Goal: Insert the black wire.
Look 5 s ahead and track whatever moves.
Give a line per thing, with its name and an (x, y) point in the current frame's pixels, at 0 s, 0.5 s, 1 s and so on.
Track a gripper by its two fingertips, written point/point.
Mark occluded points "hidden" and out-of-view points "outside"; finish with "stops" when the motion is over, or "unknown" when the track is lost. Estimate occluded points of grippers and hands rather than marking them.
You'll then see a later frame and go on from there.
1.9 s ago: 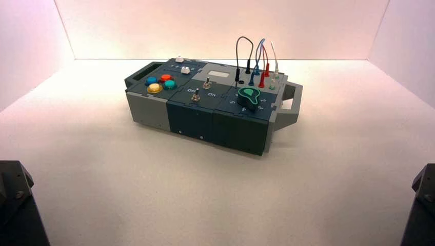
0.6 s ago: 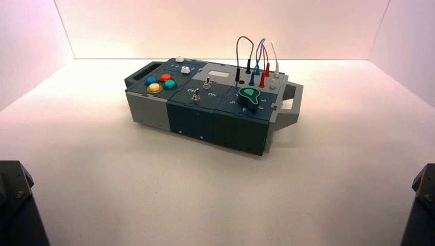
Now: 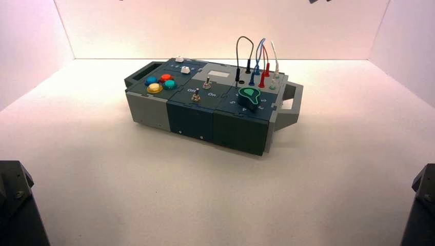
robot's left gripper: outside outside outside (138, 1)/(138, 1) (137, 15)/(137, 15) (141, 19)/(141, 19) (139, 15)/(139, 15) (141, 9)/(141, 10) stops
robot's right gripper: outside (299, 1)/outside (272, 20)/(300, 8) (257, 37)/(283, 24) (245, 46)/(269, 32) (241, 53)/(264, 38) (239, 57)/(261, 43) (236, 63)/(258, 49) (232, 70)/(253, 55) (231, 70)/(252, 54) (231, 71)/(249, 57)

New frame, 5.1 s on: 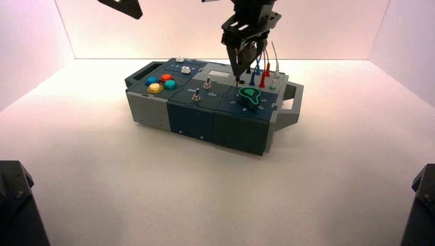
robot's right gripper: (235, 71)/(247, 61) (241, 68)/(242, 68) (242, 64)/(243, 64) (245, 61)/(246, 60) stops

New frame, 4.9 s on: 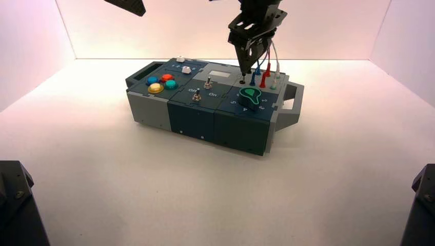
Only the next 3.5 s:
robot's right gripper: (248, 63)/(248, 62) (247, 62)/(247, 62) (247, 67)/(247, 67) (246, 73)/(246, 73) (246, 74)/(247, 72) (241, 81)/(252, 71) (242, 69)/(255, 58) (247, 59)/(261, 48)

